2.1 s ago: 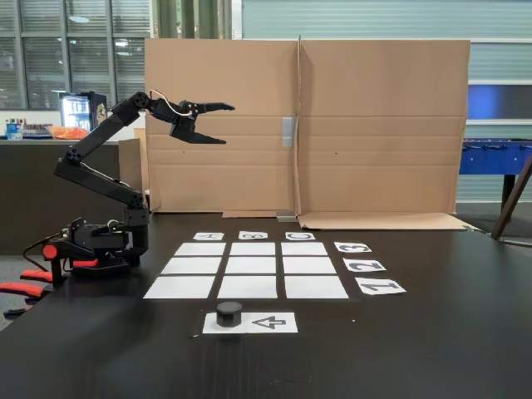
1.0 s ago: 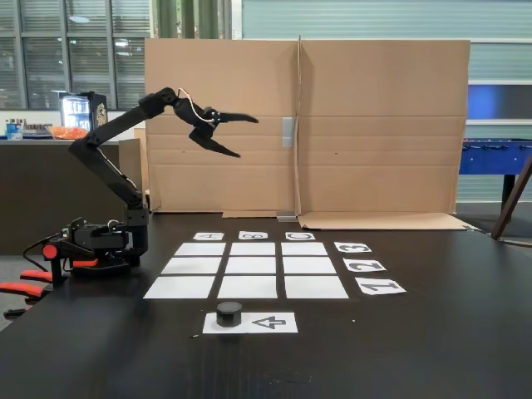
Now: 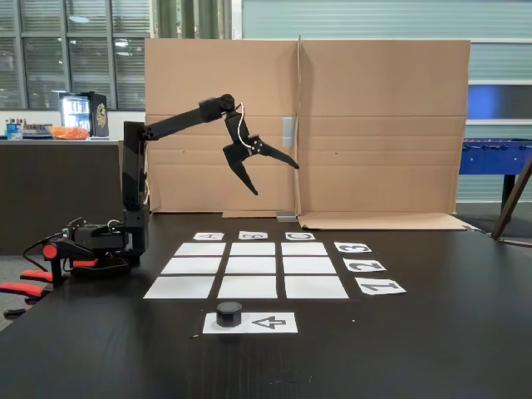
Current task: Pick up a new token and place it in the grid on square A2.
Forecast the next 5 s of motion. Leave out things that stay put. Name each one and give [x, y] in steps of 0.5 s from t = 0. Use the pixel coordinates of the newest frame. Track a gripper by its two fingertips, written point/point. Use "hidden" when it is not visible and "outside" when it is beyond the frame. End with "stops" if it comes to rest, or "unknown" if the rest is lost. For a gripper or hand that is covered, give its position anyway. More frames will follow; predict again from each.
black robot gripper: [257, 195]/[298, 168] [257, 203]/[301, 179] [251, 218]/[299, 199] [237, 235]/[287, 220] [219, 252]/[269, 241] [207, 269]/[256, 261] [204, 285]/[253, 278] [204, 296]/[253, 293] [204, 303]/[257, 302] [208, 306]/[263, 304] [210, 309]/[265, 307]

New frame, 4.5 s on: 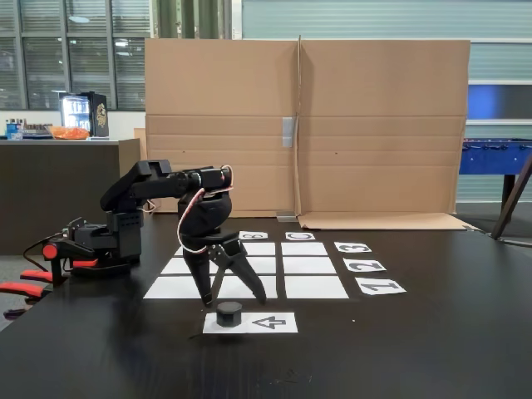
black hexagonal token: [229, 314] [229, 314] [229, 314] [229, 314] [229, 314] [229, 314] [229, 314] [229, 314] [228, 312] [228, 309] [240, 281]
black robot gripper: [208, 306]/[263, 304] [210, 309]/[265, 307] [212, 311]/[266, 309] [213, 313]/[257, 314] [213, 313]/[248, 317] [214, 313]/[246, 318] [214, 314]/[244, 319] [215, 315]/[244, 319] [217, 316]/[242, 320] [216, 315]/[240, 319] [229, 287]/[253, 289]

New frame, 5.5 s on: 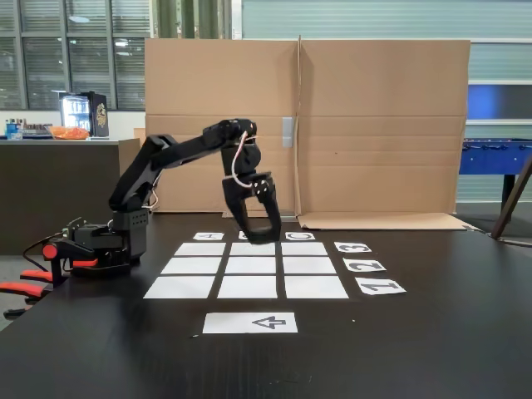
black hexagonal token: [261, 235] [243, 207] [220, 196] [200, 206] [193, 221] [190, 233] [188, 243] [187, 252] [186, 257] stops
black robot gripper: [251, 242]/[275, 239] [233, 213]/[256, 210] [210, 203]/[232, 198] [191, 212]/[211, 206] [184, 228]/[203, 221] [182, 240]/[199, 234] [181, 251]/[198, 245] [180, 259]/[197, 253] [180, 264]/[197, 257] stops

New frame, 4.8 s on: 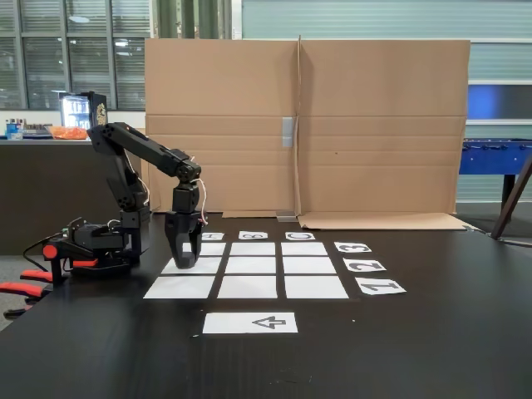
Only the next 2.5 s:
black robot gripper: [180, 268]/[197, 260] [180, 268]/[202, 260] [177, 268]/[202, 260] [179, 261]/[205, 250] [196, 234]/[218, 220] [220, 197]/[236, 181]

